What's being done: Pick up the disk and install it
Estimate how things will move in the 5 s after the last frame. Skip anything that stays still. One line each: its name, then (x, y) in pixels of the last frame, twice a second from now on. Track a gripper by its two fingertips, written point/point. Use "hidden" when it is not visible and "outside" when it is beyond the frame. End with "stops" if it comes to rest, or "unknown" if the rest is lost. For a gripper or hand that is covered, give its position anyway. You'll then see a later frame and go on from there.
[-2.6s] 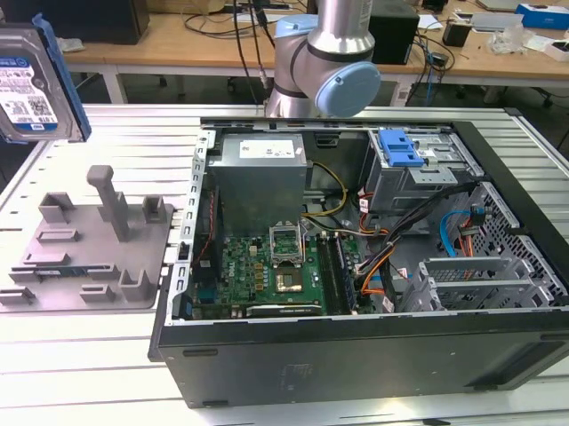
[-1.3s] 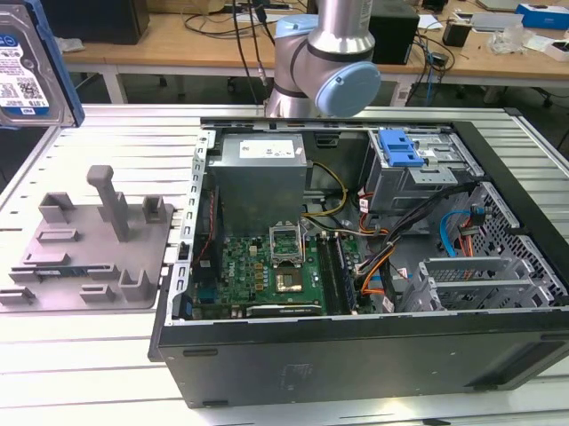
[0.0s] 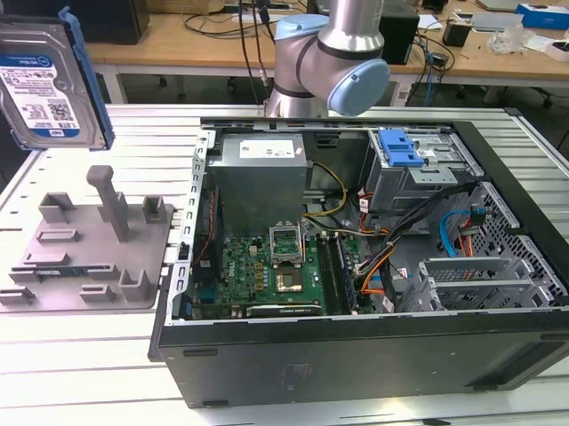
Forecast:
hard disk in blue caddy: (44, 86) (72, 95) (93, 101) (116, 106) (142, 112) (172, 115) (201, 119) (231, 122) (255, 125) (269, 127) (283, 130)
gripper: outside (24, 57)/(12, 69) (51, 63)/(40, 75) (73, 67)/(63, 80) (108, 73)/(100, 86) (133, 77)/(126, 90) (166, 80)/(160, 94) (196, 81)/(193, 95) (221, 83)/(219, 97) (237, 84)/(237, 99) (251, 87)/(253, 102)

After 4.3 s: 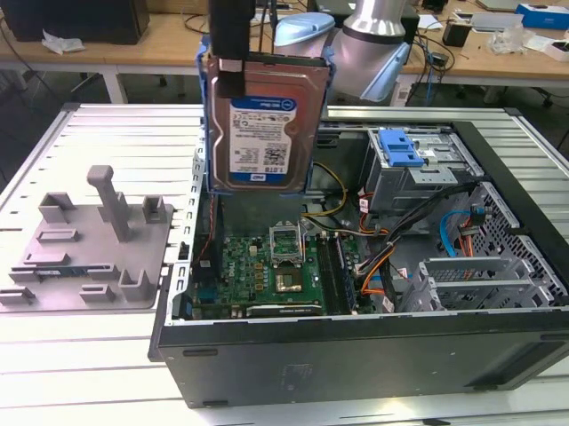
hard disk in blue caddy: (263, 126) (277, 129) (292, 132) (311, 139) (330, 145) (348, 149) (351, 150) (351, 150) (352, 150) (354, 151) (356, 153)
gripper: (232, 84)/(231, 98) (245, 86)/(246, 100) (260, 90)/(262, 104) (280, 95)/(284, 111) (299, 100)/(304, 116) (321, 105)/(327, 122) (323, 106)/(329, 122) stops

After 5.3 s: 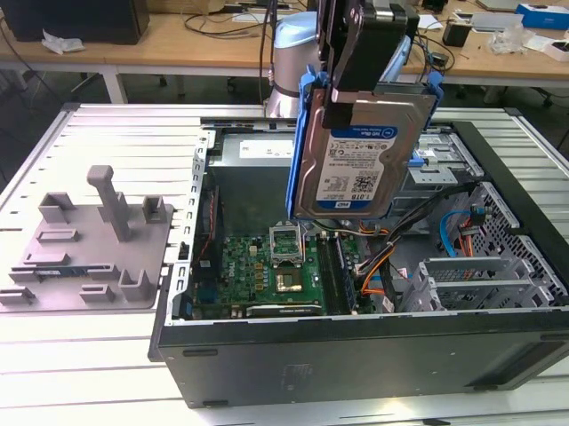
hard disk in blue caddy: (357, 154) (364, 160) (377, 166) (394, 172) (406, 176) (417, 180) (429, 183) (438, 186) (438, 186) (446, 186) (460, 187)
gripper: (328, 110)/(334, 127) (332, 115)/(338, 133) (351, 120)/(358, 138) (364, 127)/(373, 145) (374, 135)/(383, 155) (393, 143)/(403, 163) (408, 144)/(419, 164) (409, 145)/(421, 165) (409, 143)/(420, 164) (409, 145)/(420, 166) (414, 145)/(425, 166)

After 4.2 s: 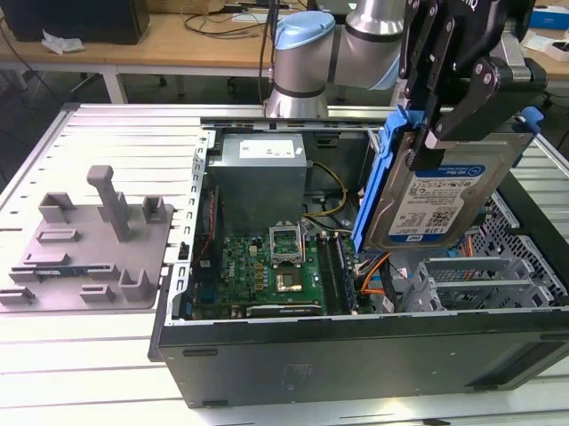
hard disk in blue caddy: (437, 185) (451, 187) (465, 188) (479, 189) (493, 190) (505, 192) (522, 194) (529, 194) (528, 194) (527, 197) (526, 201)
gripper: (409, 144)/(420, 165) (409, 145)/(421, 166) (423, 146)/(435, 167) (443, 147)/(456, 168) (465, 148)/(480, 169) (486, 150)/(502, 171) (502, 151)/(519, 172) (509, 152)/(526, 173) (508, 153)/(525, 174) (506, 154)/(523, 175) (505, 156)/(522, 177)

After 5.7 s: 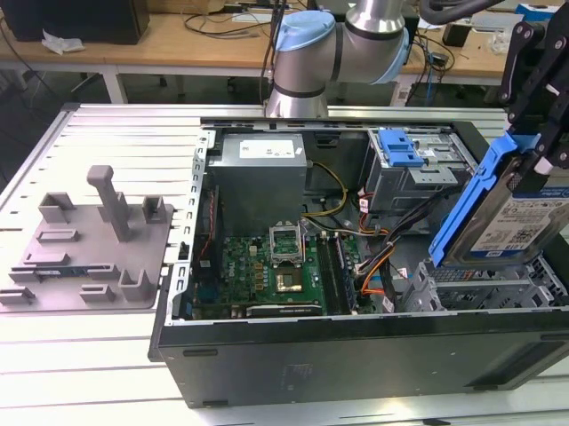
hard disk in blue caddy: (525, 205) (524, 207) (523, 209) (523, 211) (522, 213) (522, 215) (521, 217) (518, 221) (516, 225) (514, 228) (511, 232)
gripper: (505, 163)/(522, 184) (505, 165)/(521, 186) (504, 167)/(521, 189) (504, 169)/(520, 191) (504, 171)/(521, 193) (504, 173)/(520, 195) (503, 175)/(519, 197) (501, 179)/(517, 201) (499, 184)/(514, 206) (497, 188)/(512, 210) (495, 192)/(510, 214)

